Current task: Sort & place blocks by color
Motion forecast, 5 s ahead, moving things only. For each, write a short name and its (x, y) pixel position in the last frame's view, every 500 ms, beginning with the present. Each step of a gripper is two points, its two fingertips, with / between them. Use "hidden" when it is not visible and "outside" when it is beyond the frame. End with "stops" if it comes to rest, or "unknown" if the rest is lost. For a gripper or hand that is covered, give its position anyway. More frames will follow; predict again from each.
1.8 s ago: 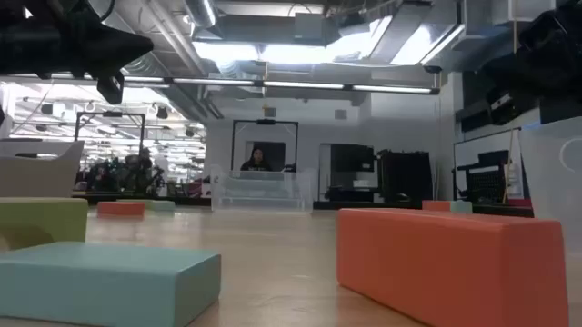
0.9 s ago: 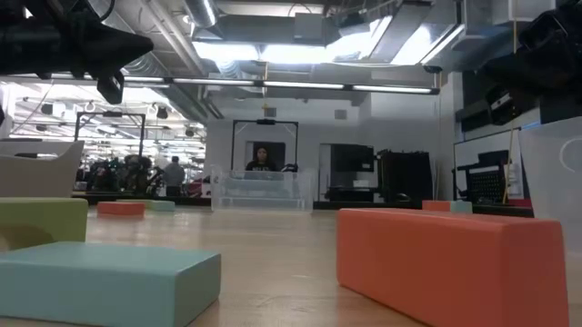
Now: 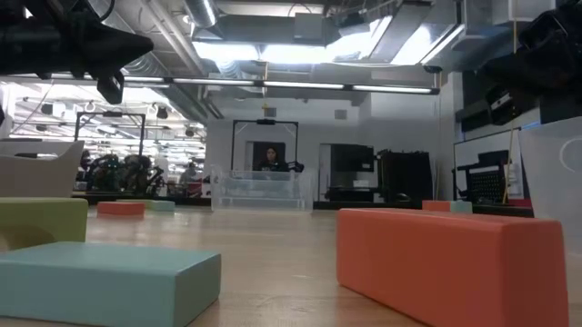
robot's right gripper: (487, 69)/(483, 73) (487, 69)/(483, 73) (487, 69)/(483, 73) (487, 69)/(483, 73) (487, 69)/(483, 73) (487, 69)/(483, 73) (487, 69)/(483, 73) (487, 69)/(483, 73) (486, 70)/(482, 73) outside outside

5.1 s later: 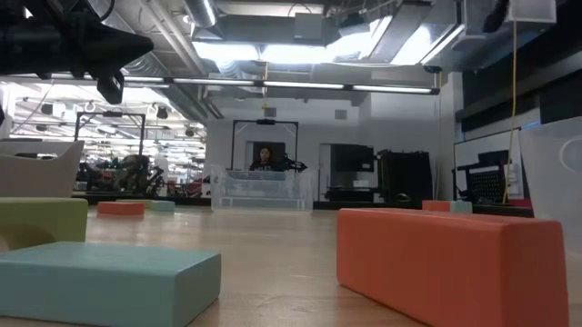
light blue block: (461, 208) (461, 208) (461, 208) (461, 208) (461, 208) (461, 208) (461, 208) (463, 208) (460, 188) (414, 99) (367, 7)
robot's right gripper: outside (426, 18)/(440, 38) (428, 120)/(451, 127) (432, 172)/(456, 177) (429, 192)/(453, 195) (432, 209)/(455, 209) (434, 213)/(456, 212) (438, 213)/(452, 212) (449, 195)/(461, 194) (379, 83)/(386, 94) outside/(359, 0)

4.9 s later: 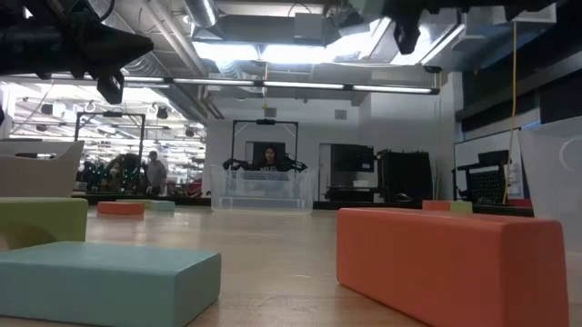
robot's left gripper: (154, 46)/(154, 44) (154, 45)/(154, 44) (158, 7)/(158, 6) outside outside stops
robot's right gripper: outside outside/(360, 3) outside outside outside outside outside outside outside outside outside

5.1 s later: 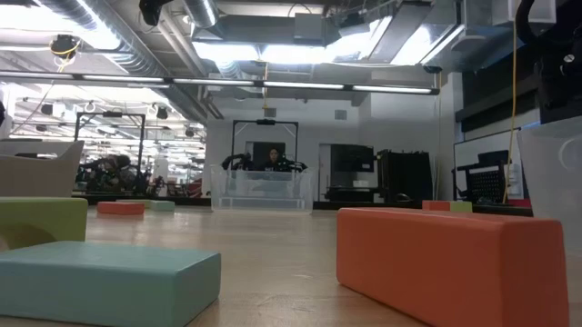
robot's left gripper: outside outside outside outside outside outside outside outside (168, 98)/(181, 90) (136, 178)/(161, 170) (152, 188)/(177, 182)
robot's right gripper: outside outside outside (444, 6)/(451, 54) outside outside/(370, 5) outside/(374, 18) outside/(373, 19) outside/(373, 21) stops

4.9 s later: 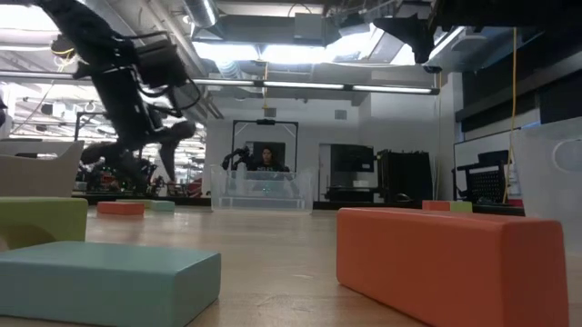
light blue block: (162, 206) (162, 206) (162, 206) (157, 204) (152, 202) (160, 159) hidden hidden hidden (261, 5) (276, 3)
robot's left gripper: (150, 187)/(175, 180) (150, 197)/(176, 191) (146, 201)/(172, 195) (144, 210)/(171, 206) (146, 210)/(160, 209) (150, 177)/(155, 177) (196, 18)/(197, 13) outside outside (277, 4)/outside outside
robot's right gripper: outside/(373, 23) outside/(373, 26) outside/(373, 27) outside/(373, 27) outside/(373, 27) outside/(373, 25) outside/(375, 4) outside outside outside/(330, 15) outside/(309, 4)

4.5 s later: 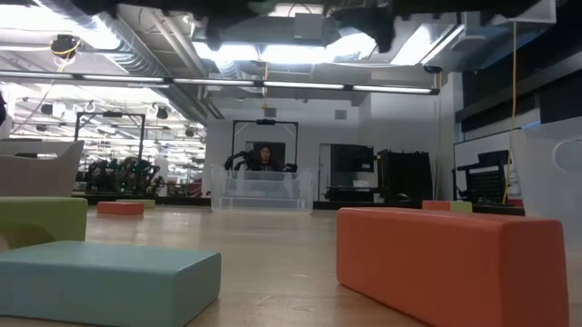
light blue block: (261, 5) (276, 3) (292, 2) (307, 1) (376, 7) (411, 3) hidden hidden hidden hidden hidden
robot's left gripper: (277, 4)/outside outside outside outside outside outside (211, 3)/outside stops
robot's right gripper: outside/(330, 15) outside/(309, 4) outside outside outside/(381, 4) outside outside outside outside outside outside

